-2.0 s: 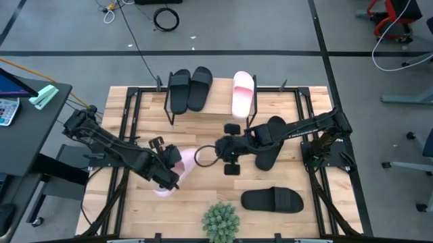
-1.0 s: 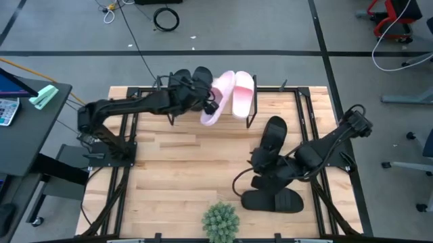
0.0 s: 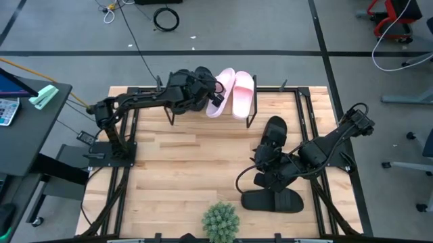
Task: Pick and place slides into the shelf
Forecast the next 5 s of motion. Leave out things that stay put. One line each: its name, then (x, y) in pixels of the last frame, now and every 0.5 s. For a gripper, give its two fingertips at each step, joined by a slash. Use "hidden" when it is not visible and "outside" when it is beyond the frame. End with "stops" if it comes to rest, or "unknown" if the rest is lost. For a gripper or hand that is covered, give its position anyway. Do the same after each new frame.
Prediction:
robot's left gripper: (212, 82)/(213, 83) (211, 79)/(217, 85) (217, 83)/(224, 89) (218, 94)/(219, 96) (220, 97)/(220, 97) (224, 95)/(224, 95) (227, 89)/(227, 89) (229, 83)/(229, 84) (227, 89)/(227, 89) (220, 87)/(220, 87) (224, 94)/(224, 94)
robot's right gripper: (250, 158)/(253, 150) (250, 158)/(253, 151) (250, 158)/(253, 151) (253, 165)/(256, 158) stops

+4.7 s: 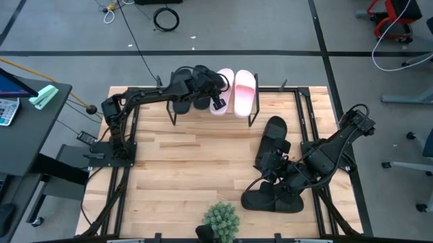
black slide: (271, 143) (271, 143) (271, 143) (271, 143) (271, 143) (271, 143) (271, 143) (272, 139) (273, 134) stops
robot's left gripper: (222, 87)/(222, 87) (224, 100)/(224, 101) (208, 112)/(209, 115) (195, 124)/(195, 128) (194, 126)/(194, 129) (191, 128)/(191, 131) (190, 129)/(190, 132) (190, 129)/(190, 132) (190, 129)/(190, 131) (189, 130)/(189, 132) (186, 131)/(186, 132)
robot's right gripper: (254, 166)/(256, 158) (253, 167)/(256, 160) (266, 159)/(269, 154) (272, 146)/(276, 142) (275, 138)/(275, 138) (259, 152)/(259, 152) (265, 149)/(268, 145) (276, 140)/(280, 133) (273, 133)/(277, 126) (270, 125)/(270, 124) (272, 132)/(273, 130)

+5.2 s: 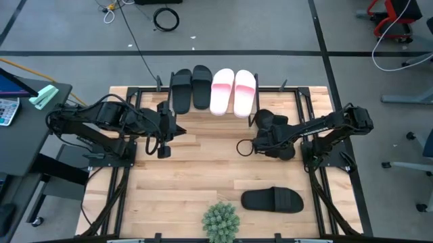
black slide: (274, 134) (274, 134) (274, 134) (273, 134) (272, 136) (269, 142) (259, 147) (243, 151) (241, 137) (238, 131) (234, 129)
robot's right gripper: (273, 134)/(274, 130) (273, 137)/(274, 131) (271, 137)/(271, 129) (272, 130)/(273, 123) (268, 128)/(270, 121) (268, 126)/(268, 125) (252, 154)/(252, 153) (242, 139)/(243, 139) (242, 123)/(242, 122) (236, 124)/(238, 120) (236, 129)/(238, 124)

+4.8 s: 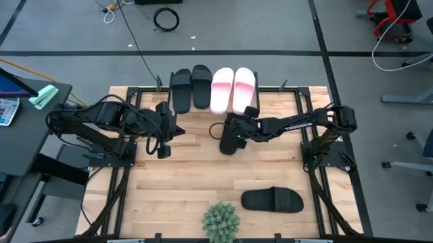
black slide: (234, 130) (234, 129) (234, 127) (236, 118) (236, 113) stops
black slide: (272, 200) (272, 200) (272, 200) (272, 200) (272, 200) (272, 200) (272, 200) (272, 200) (272, 200) (262, 201) (258, 206)
robot's left gripper: (185, 132)/(185, 133) (182, 132)/(182, 133) (183, 132)/(183, 133) (183, 132)/(183, 133) (182, 132)/(183, 133) (182, 132)/(182, 133) (191, 144)/(191, 144) (230, 173)/(228, 176) (249, 186)/(243, 193) stops
robot's right gripper: (236, 126)/(238, 121) (232, 142)/(233, 140) (225, 161)/(225, 161) (229, 148)/(229, 148) (235, 132)/(235, 132) (237, 145)/(237, 145) (259, 176)/(259, 175) (297, 201)/(297, 201) (303, 206)/(303, 206) (280, 193)/(280, 193) (268, 182)/(268, 182)

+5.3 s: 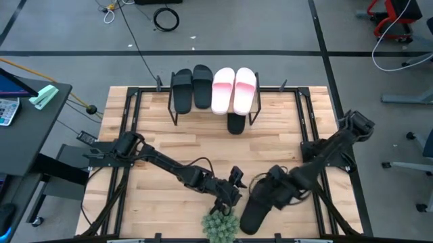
black slide: (258, 206) (258, 206) (248, 199) (242, 194) (242, 193) (240, 185) (238, 176) (235, 170) (231, 162) (221, 164) (215, 151)
robot's left gripper: (247, 189)/(242, 197) (250, 185)/(245, 193) (249, 185)/(245, 194) (244, 187)/(240, 195) (244, 186)/(240, 195) (241, 176)/(238, 184) (239, 168)/(237, 177) (234, 162)/(232, 170) (232, 152)/(232, 157) (221, 153)/(221, 153) (211, 140)/(211, 141)
robot's right gripper: (275, 189)/(276, 189) (271, 207)/(271, 207) (254, 190)/(254, 190) (255, 195)/(255, 195) (249, 198)/(249, 198) (240, 180)/(240, 180) (242, 186)/(242, 186) (239, 178)/(239, 178) (241, 180)/(241, 180) stops

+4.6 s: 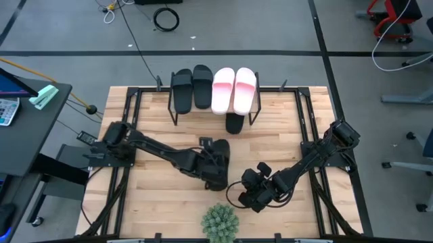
black slide: (219, 165) (214, 147) (212, 132) (212, 130) (212, 130) (212, 128) (210, 122) (210, 118) (210, 114) stops
robot's left gripper: (216, 152)/(216, 152) (210, 135)/(210, 136) (212, 123)/(212, 123) (210, 124)/(210, 129) (191, 135)/(192, 139) (177, 145)/(177, 145) (177, 146)/(177, 146) (177, 146)/(177, 147) (174, 143)/(175, 145) (146, 123)/(147, 125) (151, 147)/(150, 149)
robot's right gripper: (242, 181)/(242, 181) (242, 182)/(242, 181) (243, 182)/(243, 181) (240, 178)/(240, 178) (225, 164)/(225, 164) (220, 159)/(220, 159) (212, 145)/(212, 145) (212, 136)/(212, 136) (220, 146)/(220, 146) (272, 144)/(272, 144) (266, 161)/(266, 160)

